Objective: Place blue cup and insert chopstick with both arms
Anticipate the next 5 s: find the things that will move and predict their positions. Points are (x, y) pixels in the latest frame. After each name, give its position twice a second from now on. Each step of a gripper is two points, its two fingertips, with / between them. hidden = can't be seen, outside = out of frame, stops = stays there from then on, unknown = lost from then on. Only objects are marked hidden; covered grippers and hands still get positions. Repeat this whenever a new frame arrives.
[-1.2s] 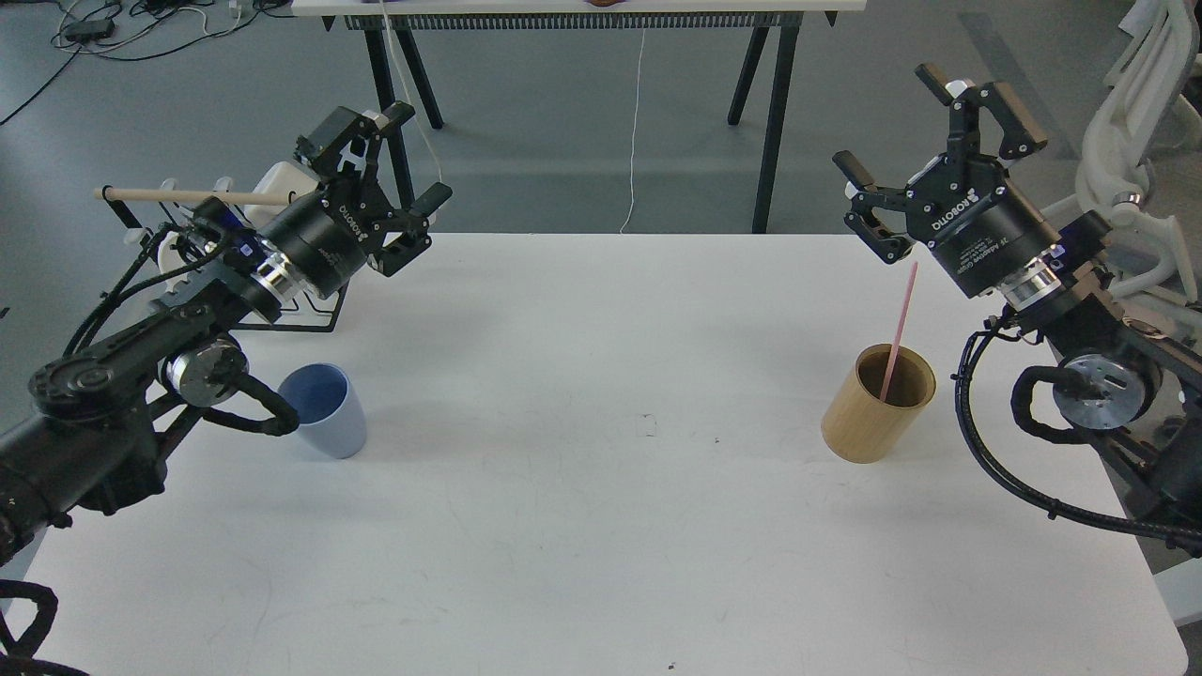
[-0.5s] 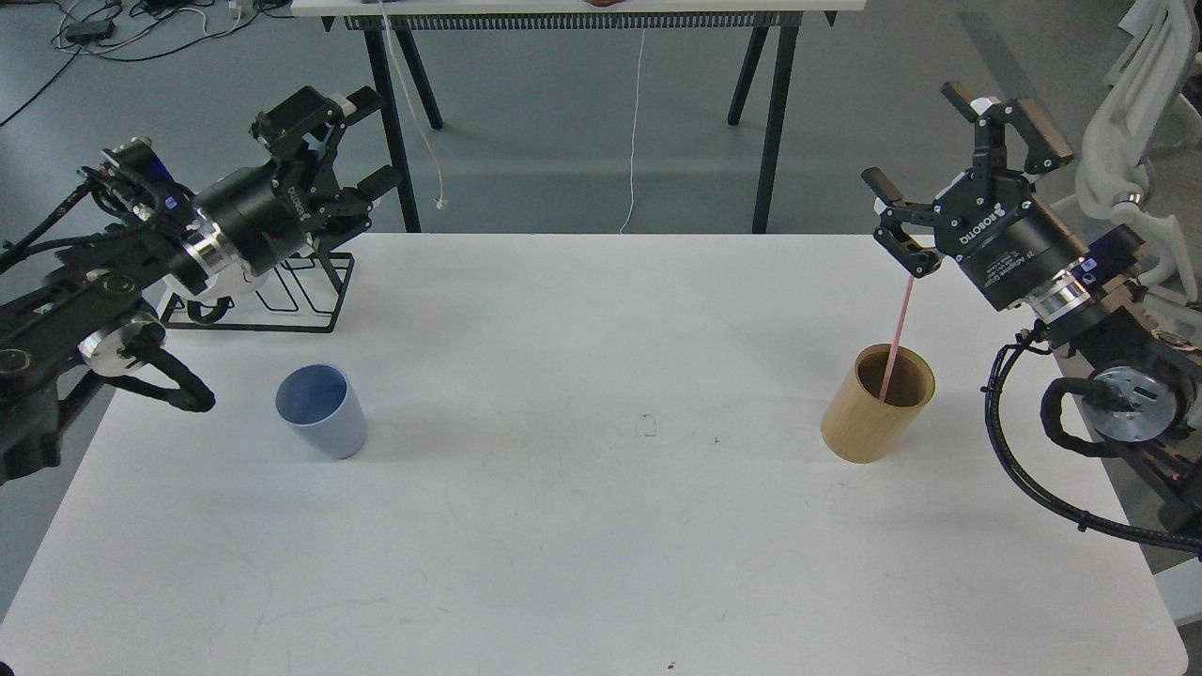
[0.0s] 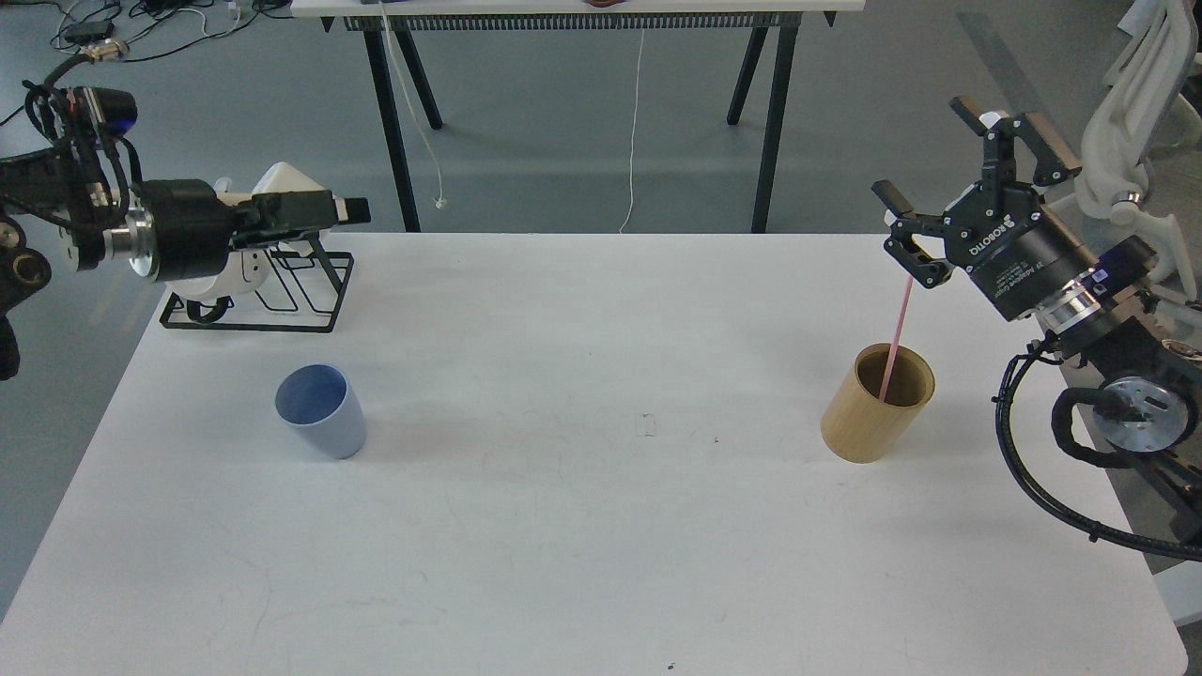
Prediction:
blue cup: (321, 409) (321, 409) (321, 409) (320, 408) (365, 367) (494, 330) (608, 350) (607, 367) (613, 377) stops
robot's left gripper: (362, 213)/(313, 228) (284, 369)/(223, 358) (297, 385)/(252, 378) (282, 393)/(278, 392) (300, 365)/(300, 365) (467, 270)/(467, 270) (604, 323)/(604, 323) (582, 329)/(579, 327) (608, 344)/(585, 327) (582, 192)/(541, 224) (440, 16)/(461, 94)
robot's right gripper: (955, 106)/(882, 182) (952, 109)/(880, 185) (955, 110)/(883, 186) (956, 110)/(884, 186) (959, 109)/(887, 185) (1046, 56)/(958, 133) (1125, 49)/(1029, 124) (1127, 55)/(1032, 129) (1123, 59)/(1028, 133) (1096, 13)/(1057, 92) (1014, 192)/(1063, 207)

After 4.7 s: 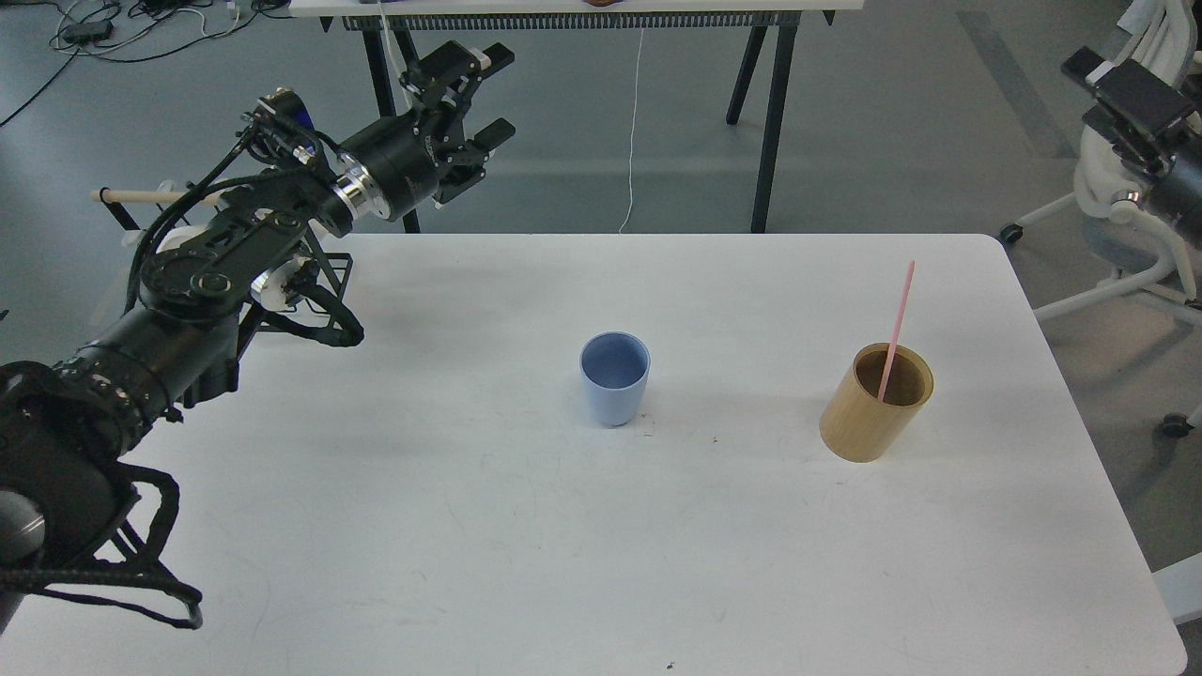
pink chopstick: (892, 353) (892, 353) (893, 351) (896, 341) (900, 330) (900, 271) (730, 201) (633, 242) (622, 290) (604, 325) (601, 330)
robot's left gripper: (505, 62)/(507, 131) (433, 37)/(454, 113) (419, 67)/(439, 141) (416, 81)/(435, 153) (415, 79)/(435, 151) (421, 79)/(441, 151) (402, 123)/(421, 191) (375, 150)/(395, 216) stops
robot's right gripper: (1071, 67)/(1091, 113) (985, 232)/(1036, 242) (884, 275)/(930, 276) (856, 300)/(875, 299) (873, 292)/(873, 292) (947, 196)/(947, 196) (779, 77)/(779, 77) (622, 185)/(622, 185) (608, 226)/(617, 223) (589, 252)/(628, 237) (694, 100)/(725, 128)

